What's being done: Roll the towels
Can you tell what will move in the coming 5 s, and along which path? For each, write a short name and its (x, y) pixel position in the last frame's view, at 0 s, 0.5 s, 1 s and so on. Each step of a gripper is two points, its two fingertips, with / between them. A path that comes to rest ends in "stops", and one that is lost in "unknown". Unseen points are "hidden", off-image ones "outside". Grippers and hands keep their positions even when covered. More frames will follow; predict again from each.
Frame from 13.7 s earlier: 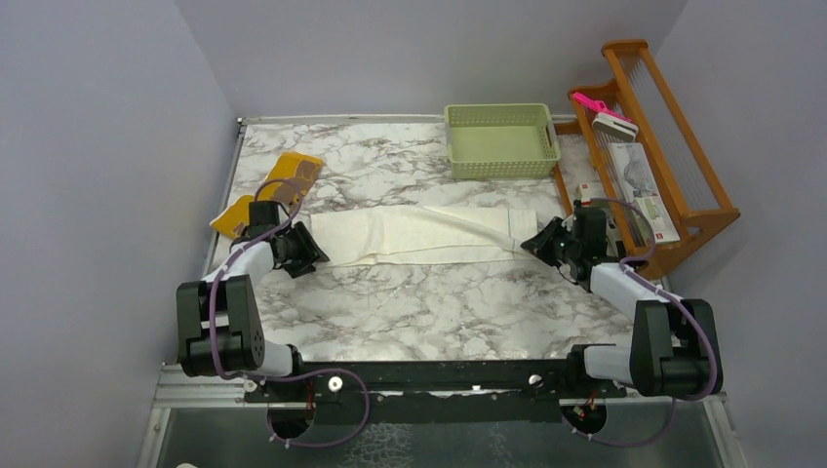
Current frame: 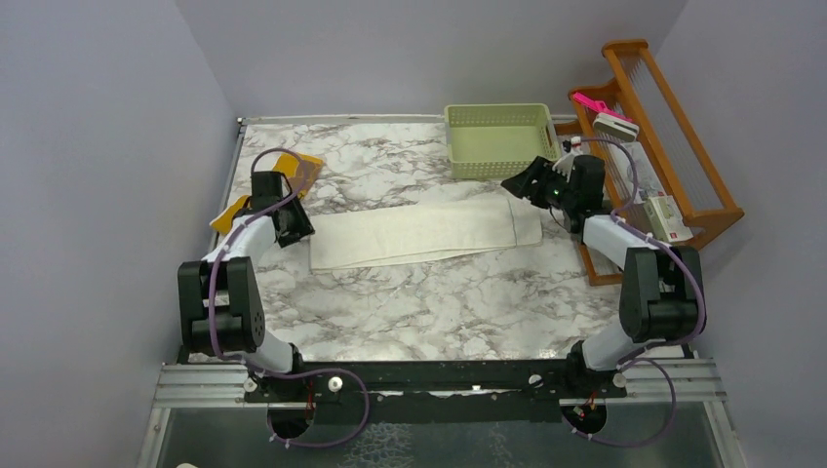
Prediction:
white towel: (424, 233) (425, 233) (375, 237) (387, 234) (411, 230) (433, 226) (437, 227) (441, 228) (435, 225) (428, 223) (409, 227)
robot's left gripper: (300, 237)/(313, 231) (317, 244)/(318, 244) (263, 249)/(263, 249) (334, 191)/(334, 191) (436, 202)/(437, 202) (466, 196)/(467, 196) (483, 204)/(483, 204) (463, 206)/(491, 199) (375, 241)/(388, 235) (410, 287)/(420, 282) (380, 238)/(397, 228)
robot's right gripper: (503, 183)/(518, 190) (496, 194)/(512, 199) (499, 200)/(517, 203) (499, 210)/(518, 212) (501, 216)/(521, 218) (502, 221)/(522, 224) (509, 217)/(533, 221) (510, 213)/(533, 216) (463, 222)/(476, 226) (432, 206)/(446, 206) (379, 221)/(396, 208)

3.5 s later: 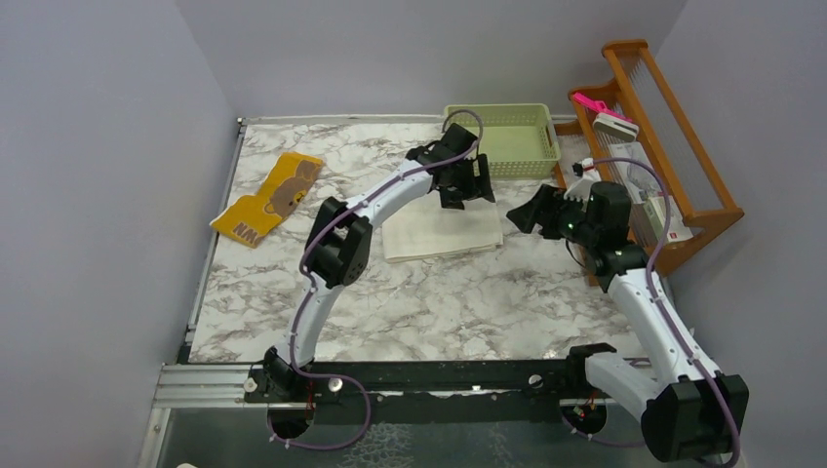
white towel: (441, 228) (435, 225) (428, 223) (409, 227) (392, 232) (394, 233) (397, 235) (399, 237) (402, 238) stops
robot's left gripper: (463, 206)/(490, 199) (376, 242)/(388, 235) (411, 288)/(421, 283) (378, 236)/(395, 226) (361, 260)/(364, 258) (411, 282)/(416, 279) (352, 237)/(365, 227) (352, 254)/(365, 245) (345, 249)/(356, 242) (350, 252)/(362, 246) (383, 263)/(392, 259)
robot's right gripper: (510, 213)/(533, 216) (463, 222)/(476, 226) (431, 205)/(445, 205) (379, 221)/(396, 208) (403, 190)/(425, 174) (440, 246)/(462, 228) (419, 315)/(415, 278) (413, 307)/(411, 295) (403, 295)/(403, 293) (394, 278)/(394, 276) (402, 275)/(402, 273)

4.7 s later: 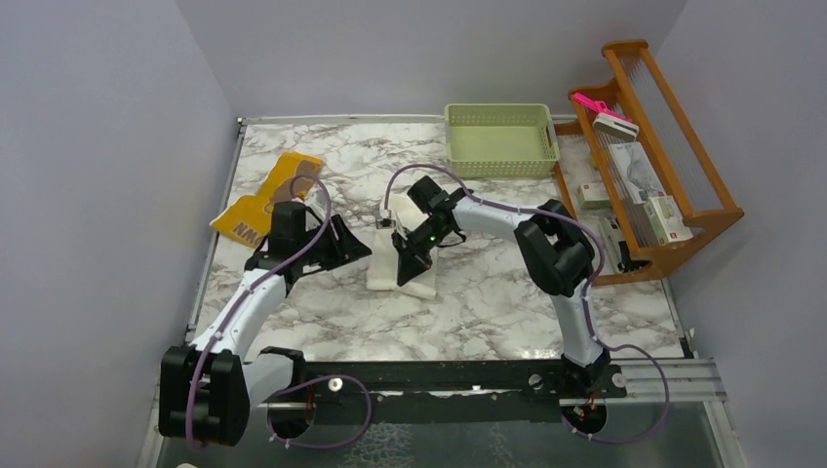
white towel: (403, 247) (406, 242) (405, 241) (405, 239) (406, 237) (403, 234) (400, 232) (397, 229) (397, 226) (398, 222) (399, 217)
robot's left gripper: (359, 255)/(370, 250) (385, 265)/(394, 261) (383, 263)/(391, 259) (378, 265)/(385, 261) (379, 265)/(386, 261) (379, 265)/(386, 261) (374, 262)/(381, 257) (353, 230)/(367, 224) (368, 245)/(379, 239) (385, 242)/(394, 236) (386, 231)/(395, 225)
robot's right gripper: (399, 282)/(398, 281) (401, 271)/(401, 270) (400, 269)/(400, 267) (409, 231)/(415, 215) (394, 284)/(396, 257) (399, 284)/(401, 260) (397, 275)/(397, 272) (391, 255)/(392, 253) (401, 252)/(402, 253) (400, 248)/(403, 251) (408, 244)/(416, 226)

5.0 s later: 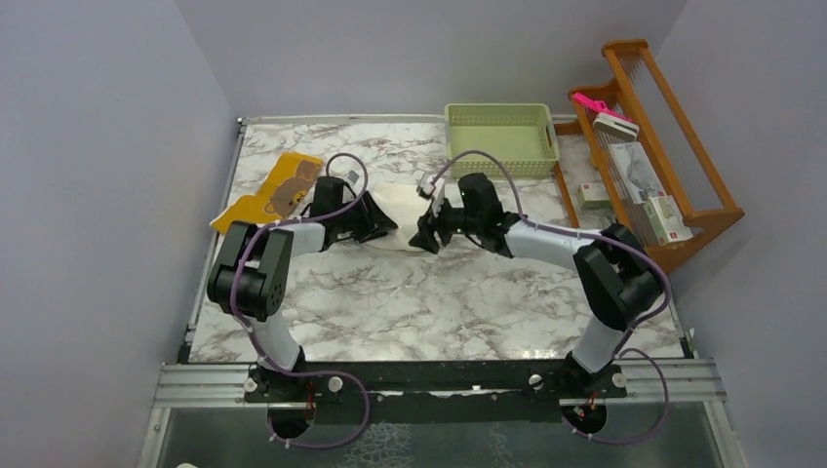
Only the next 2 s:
white towel: (399, 217) (398, 216) (395, 230) (389, 252) (381, 268)
robot's left gripper: (386, 231)/(395, 225) (386, 230)/(395, 224) (381, 232)/(391, 226) (334, 217)/(350, 209) (347, 249)/(361, 242)
robot's right gripper: (409, 242)/(417, 225) (402, 254)/(405, 231) (398, 244)/(400, 228) (388, 244)/(388, 238) (382, 275)/(384, 273)

